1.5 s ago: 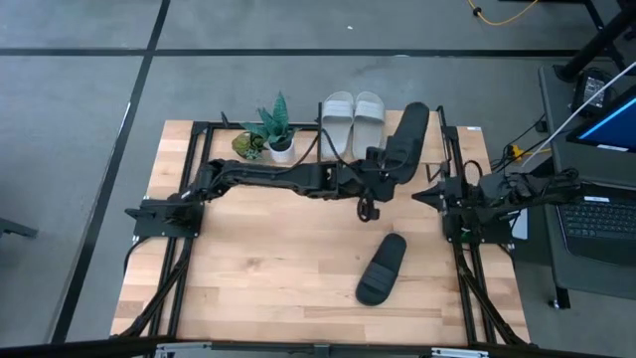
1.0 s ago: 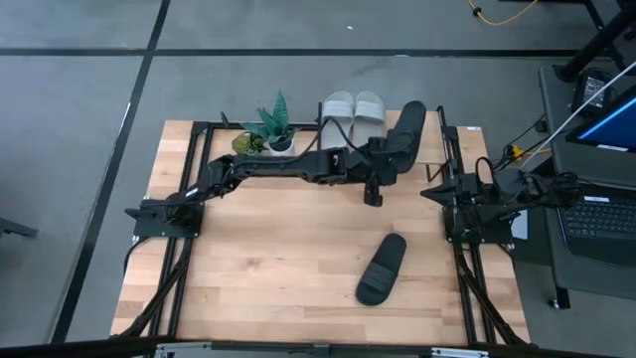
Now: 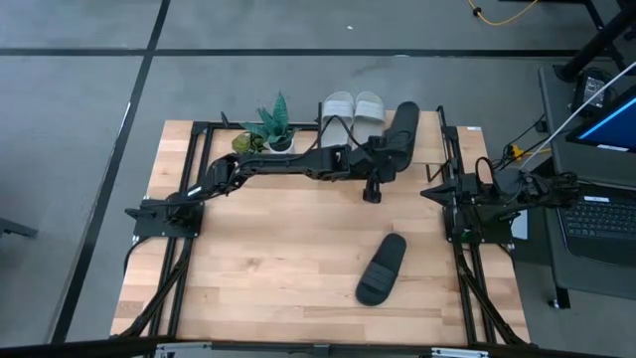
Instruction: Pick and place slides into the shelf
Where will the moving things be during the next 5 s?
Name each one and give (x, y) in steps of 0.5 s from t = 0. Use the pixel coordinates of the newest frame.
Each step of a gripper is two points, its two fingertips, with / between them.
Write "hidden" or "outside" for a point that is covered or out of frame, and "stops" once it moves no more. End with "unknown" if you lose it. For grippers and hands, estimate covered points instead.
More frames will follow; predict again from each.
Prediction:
robot's left gripper: (393, 170)/(393, 170) (392, 166)/(392, 166) (391, 164)/(391, 167) (393, 161)/(393, 167) (394, 160)/(393, 169) (392, 164)/(391, 173) (369, 171)/(369, 172) (346, 168)/(346, 168) (355, 197)/(355, 197) (346, 194)/(346, 194) (317, 181)/(317, 181)
robot's right gripper: (421, 195)/(421, 194) (421, 194)/(421, 194) (421, 195)/(421, 194) (422, 203)/(422, 201) (422, 204)/(422, 202) (422, 204)/(422, 202) (419, 205)/(419, 203) (407, 200)/(407, 200) (401, 200)/(401, 200) (402, 189)/(402, 186) (392, 181)/(394, 173)

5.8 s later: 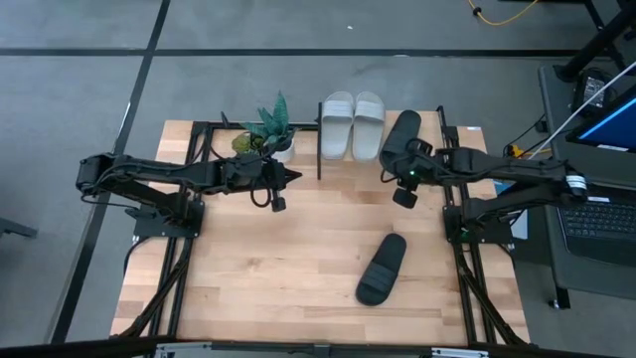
black slide sandal: (400, 143) (402, 142) (403, 139) (403, 135) (400, 129) (399, 130) (394, 133) stops
robot's right gripper: (395, 176)/(397, 168) (392, 177)/(394, 170) (396, 172)/(396, 170) (399, 167)/(399, 165) (402, 161)/(402, 159) (399, 164)/(399, 163) (395, 166)/(395, 164) (395, 166)/(395, 164) (396, 163)/(396, 161) (395, 166)/(394, 157) (395, 167)/(395, 155)

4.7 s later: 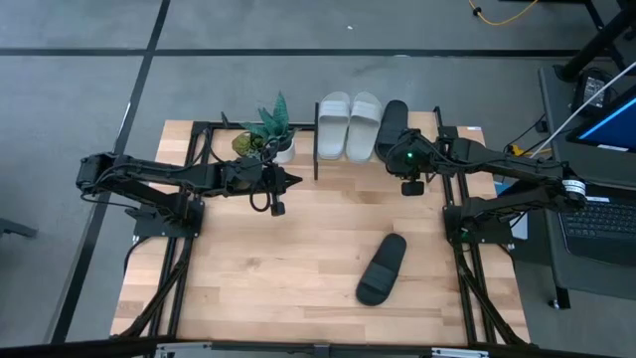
robot's left gripper: (302, 180)/(302, 180) (302, 180)/(302, 180) (302, 180)/(302, 180) (303, 186)/(303, 186) (303, 193)/(303, 193) (302, 193)/(302, 193) (302, 201)/(302, 201) (301, 208)/(301, 208) stops
robot's right gripper: (395, 167)/(395, 156) (394, 164)/(395, 151) (394, 160)/(395, 158) (395, 192)/(395, 192) (392, 235)/(392, 234) (389, 258)/(389, 258) (373, 296)/(373, 296) (368, 313)/(368, 313) (368, 317)/(372, 309) (365, 316)/(371, 302) (362, 308)/(368, 295)

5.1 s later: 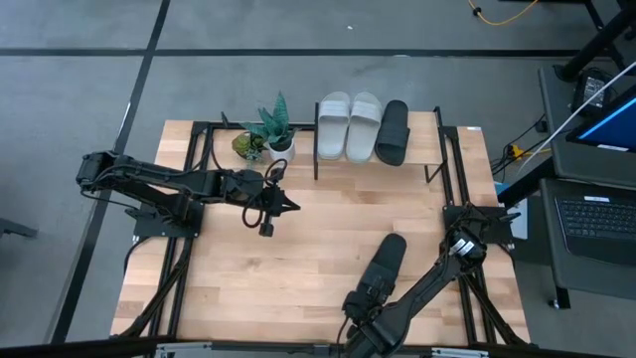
black slide sandal: (382, 271) (382, 271) (383, 270) (383, 271) (378, 268) (368, 256) (357, 245) (363, 220) (391, 189) (413, 159) (425, 144)
robot's right gripper: (362, 308)/(368, 295) (363, 306)/(369, 295) (365, 303)/(370, 294) (368, 299)/(368, 298) (371, 300)/(372, 298) (359, 302)/(360, 301) (351, 287)/(351, 285) (357, 258)/(357, 256) (388, 229)/(388, 227) (412, 200)/(412, 198) (424, 180)/(424, 179)

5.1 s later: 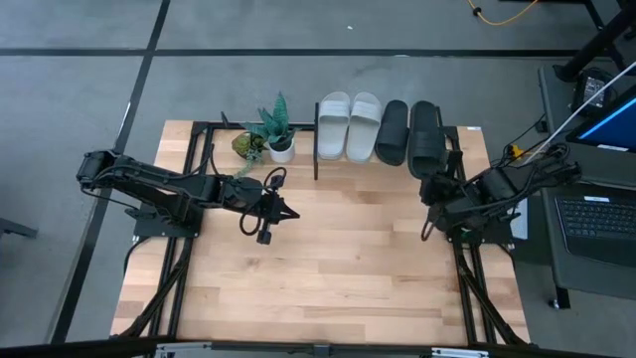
robot's right gripper: (424, 179)/(424, 177) (427, 172)/(427, 171) (428, 175)/(428, 173) (425, 171)/(425, 170) (424, 169)/(424, 168) (423, 169)/(423, 168) (422, 168)/(422, 166) (419, 169)/(419, 163) (418, 172)/(420, 160) (413, 172)/(417, 159) (417, 169)/(417, 169)

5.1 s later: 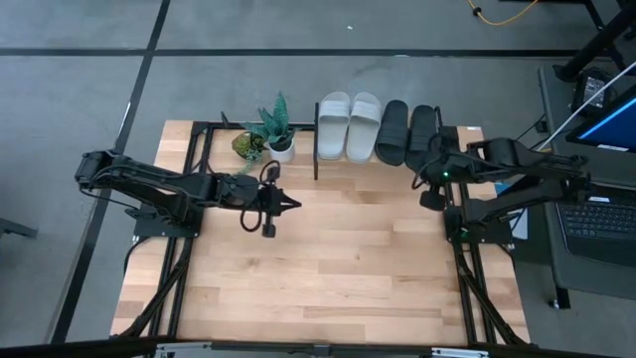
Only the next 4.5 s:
robot's left gripper: (301, 205)/(301, 205) (296, 196)/(296, 196) (283, 198)/(283, 198) (266, 190)/(266, 190) (258, 190)/(258, 190) (257, 199)/(257, 199) (258, 202)/(258, 202) (258, 202)/(258, 202) (257, 191)/(257, 191) (255, 183)/(255, 183)
robot's right gripper: (416, 173)/(416, 172) (402, 199)/(402, 198) (376, 228)/(376, 228) (376, 224)/(376, 224) (383, 208)/(383, 208) (393, 199)/(393, 199) (396, 201)/(396, 201) (392, 204)/(392, 204) stops

